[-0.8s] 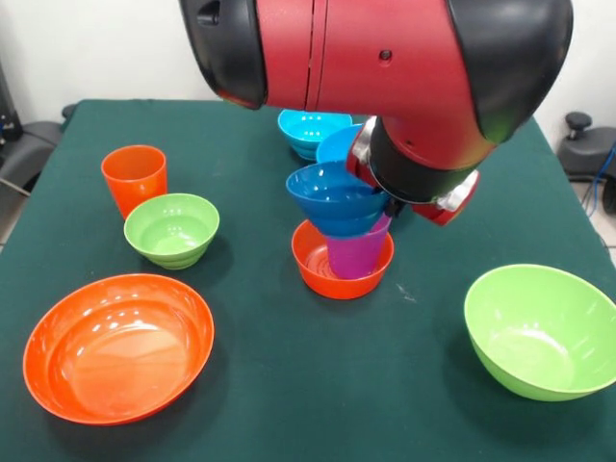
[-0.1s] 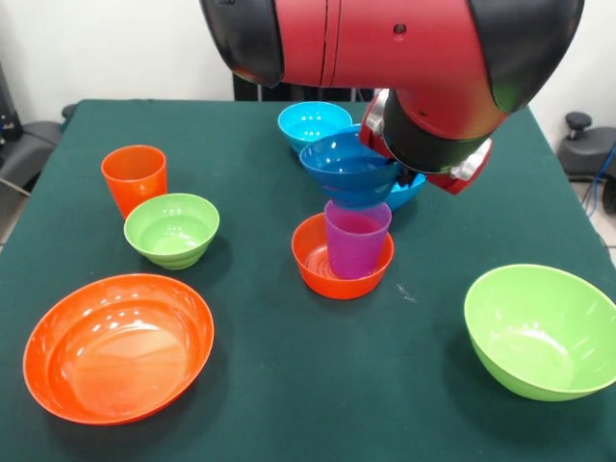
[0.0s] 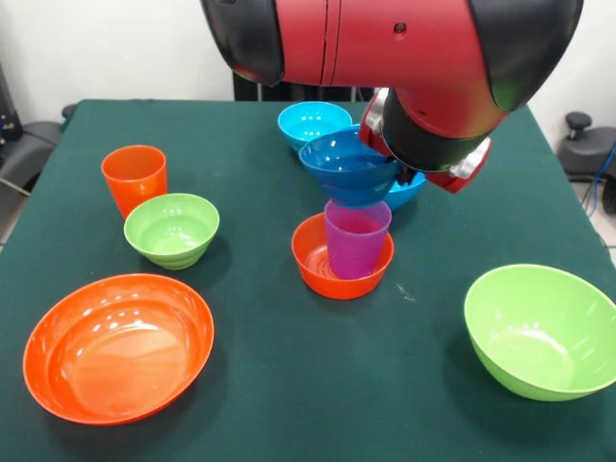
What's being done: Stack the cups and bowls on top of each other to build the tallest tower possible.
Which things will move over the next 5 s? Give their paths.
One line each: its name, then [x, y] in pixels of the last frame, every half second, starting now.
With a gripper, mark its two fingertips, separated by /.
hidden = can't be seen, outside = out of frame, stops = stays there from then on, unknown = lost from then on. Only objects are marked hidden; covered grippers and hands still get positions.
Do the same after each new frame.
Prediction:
dark blue bowl: [350, 169] [344, 171] [338, 183] [334, 189] [340, 175] [349, 176] [347, 188] [346, 195] [346, 195] [349, 196] [357, 196]
gripper: [397, 183]/[397, 183] [388, 188]/[388, 188] [379, 203]/[379, 203] [377, 205]/[377, 205] [382, 189]/[382, 189] [390, 190]/[390, 190] [387, 206]/[387, 206] [387, 210]/[387, 210] [387, 210]/[387, 210] [395, 218]/[377, 208] [401, 237]/[370, 219]

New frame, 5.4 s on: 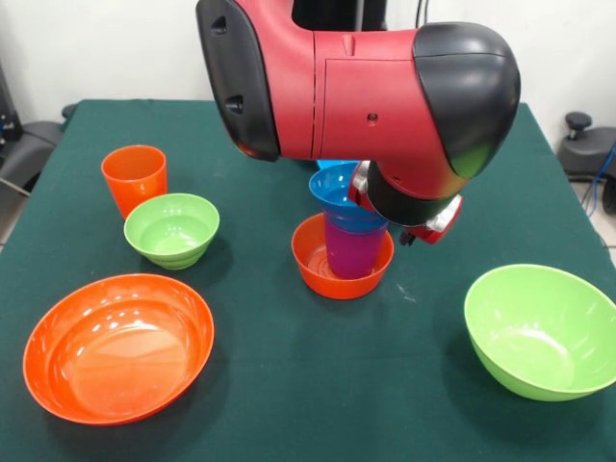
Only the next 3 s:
gripper: [400, 244]/[368, 226] [399, 244]/[367, 226] [399, 243]/[367, 225] [404, 231]/[370, 212] [412, 196]/[374, 177] [419, 174]/[378, 154] [425, 183]/[376, 160]

